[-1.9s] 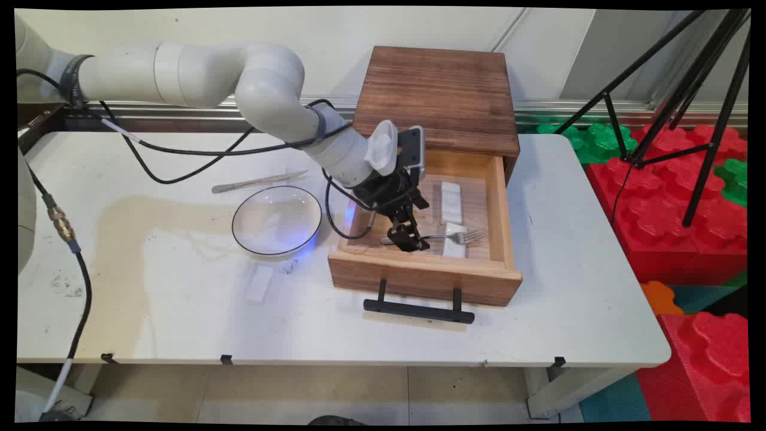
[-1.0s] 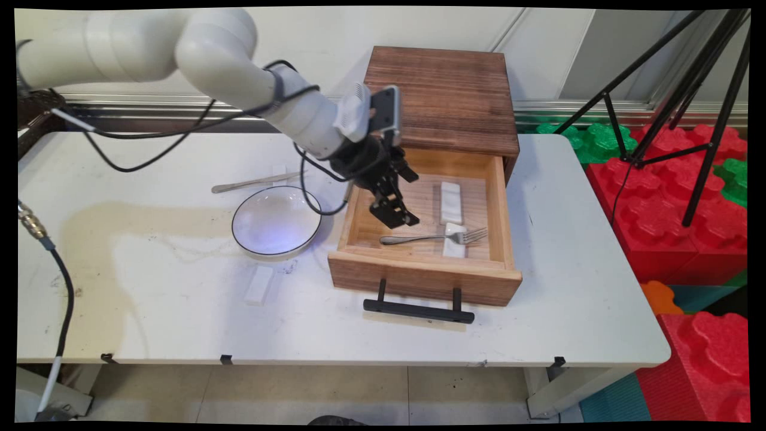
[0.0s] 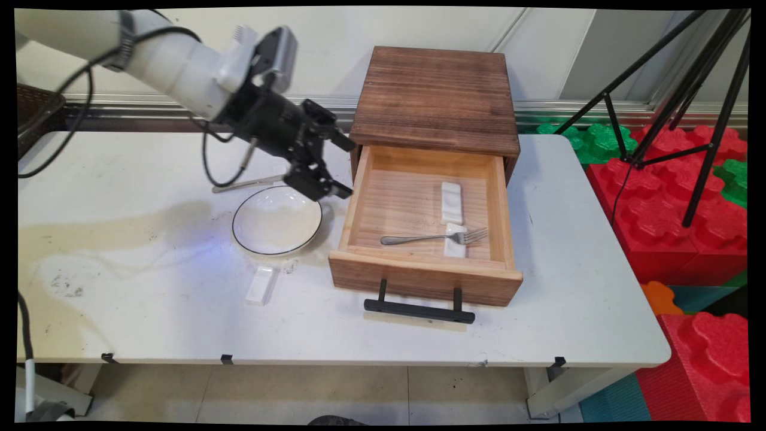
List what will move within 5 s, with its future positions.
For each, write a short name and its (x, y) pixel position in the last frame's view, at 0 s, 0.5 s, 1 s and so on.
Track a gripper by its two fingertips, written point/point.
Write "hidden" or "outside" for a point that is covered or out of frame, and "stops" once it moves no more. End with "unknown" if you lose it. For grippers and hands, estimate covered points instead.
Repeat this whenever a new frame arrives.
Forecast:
black robot gripper: (348, 194)/(352, 146) (314, 191)/(320, 142) (283, 187)/(291, 139) (259, 181)/(266, 135) (237, 179)/(243, 135) (216, 178)/(221, 137) (202, 178)/(206, 140) (211, 181)/(215, 145) (225, 185)/(228, 151) (238, 189)/(240, 157) (246, 191)/(247, 161)

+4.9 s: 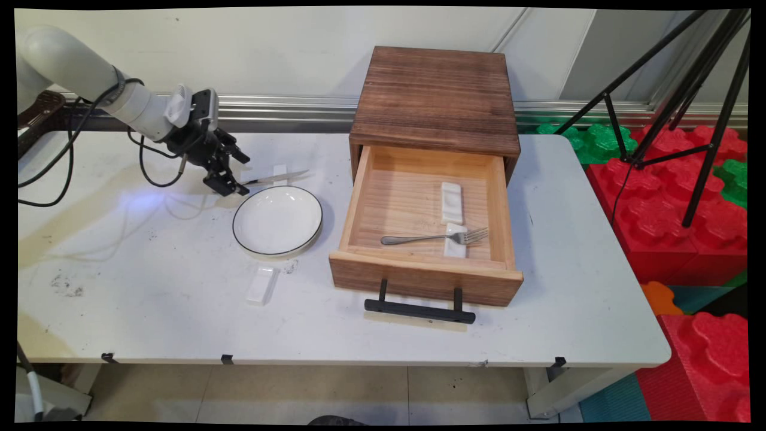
silver table knife: (260, 181) (260, 181) (260, 179) (259, 177) (254, 172) (248, 160) (251, 146) (267, 132) (305, 126) (345, 133) (386, 145)
black robot gripper: (245, 192)/(247, 160) (253, 191)/(254, 161) (256, 184)/(256, 174) (253, 182)/(254, 175) (249, 176)/(250, 170) (243, 166)/(244, 159) (245, 153)/(247, 145) (259, 140)/(262, 132) (295, 134)/(298, 126) (336, 141)/(338, 133) (377, 153)/(378, 144)

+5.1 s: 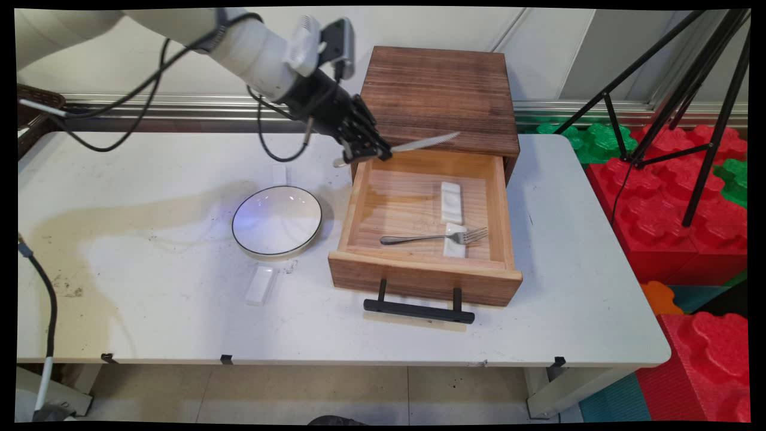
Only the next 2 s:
silver table knife: (396, 148) (416, 165) (426, 179) (425, 186) (425, 195)
black robot gripper: (388, 156)/(389, 147) (408, 172)/(409, 164) (419, 185)/(420, 177) (418, 192)/(418, 184) (419, 199)/(420, 192)

